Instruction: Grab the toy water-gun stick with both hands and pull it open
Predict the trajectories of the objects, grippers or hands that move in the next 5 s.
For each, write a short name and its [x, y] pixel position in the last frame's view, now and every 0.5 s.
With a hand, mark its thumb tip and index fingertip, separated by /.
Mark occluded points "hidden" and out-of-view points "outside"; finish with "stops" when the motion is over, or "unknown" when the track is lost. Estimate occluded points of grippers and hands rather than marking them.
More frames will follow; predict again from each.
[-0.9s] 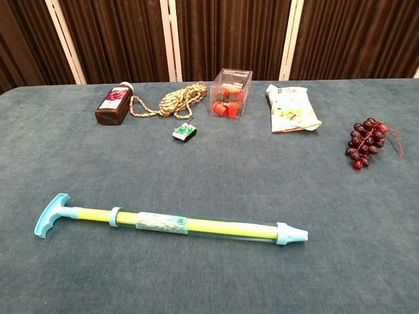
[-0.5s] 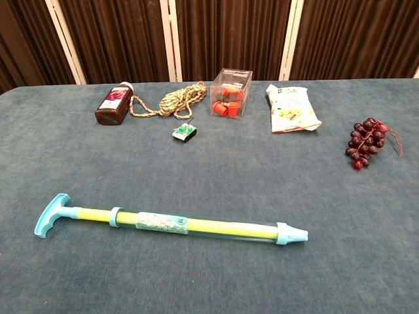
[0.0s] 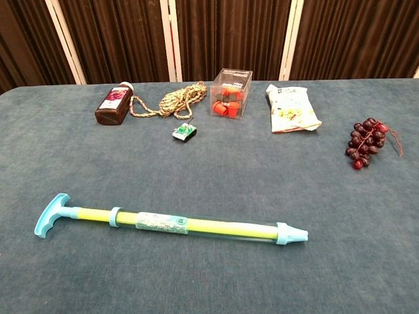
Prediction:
blue and yellow toy water-gun stick: [170, 223] [170, 223] [170, 223] [170, 223] [170, 223] [170, 223] [170, 223] [169, 220] [158, 180] [185, 174] [221, 173]
left robot hand: outside outside outside outside [13, 192]/[26, 156] [58, 212]/[65, 181] [82, 218]/[83, 195] [91, 222]/[83, 208] [107, 207]/[91, 197] [137, 199]/[119, 187] [171, 193]/[151, 178]

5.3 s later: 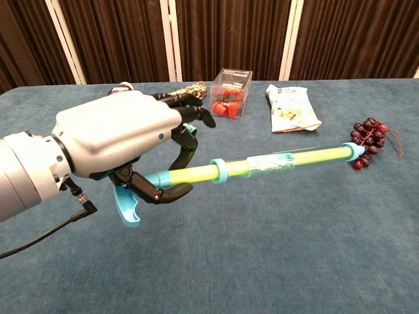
blue and yellow toy water-gun stick: [244, 167] [251, 155] [257, 154] [266, 157] [272, 156] [274, 158] [278, 149] [281, 134] [274, 130] [296, 157] [314, 180]
left robot hand: [191, 187]/[170, 171] [197, 175]/[175, 159] [203, 175]/[180, 158] [212, 178]/[188, 161] [218, 178]/[193, 160] [218, 177]/[193, 159] [202, 172]/[178, 153] [154, 162]/[134, 143] [119, 159]/[100, 141] [90, 187]/[110, 122] [30, 194]/[66, 98]
right robot hand: outside outside [392, 155]/[388, 122] [378, 152]/[377, 123] [372, 156]/[372, 131] [374, 159]/[376, 137] [378, 157]/[379, 135] outside outside outside outside

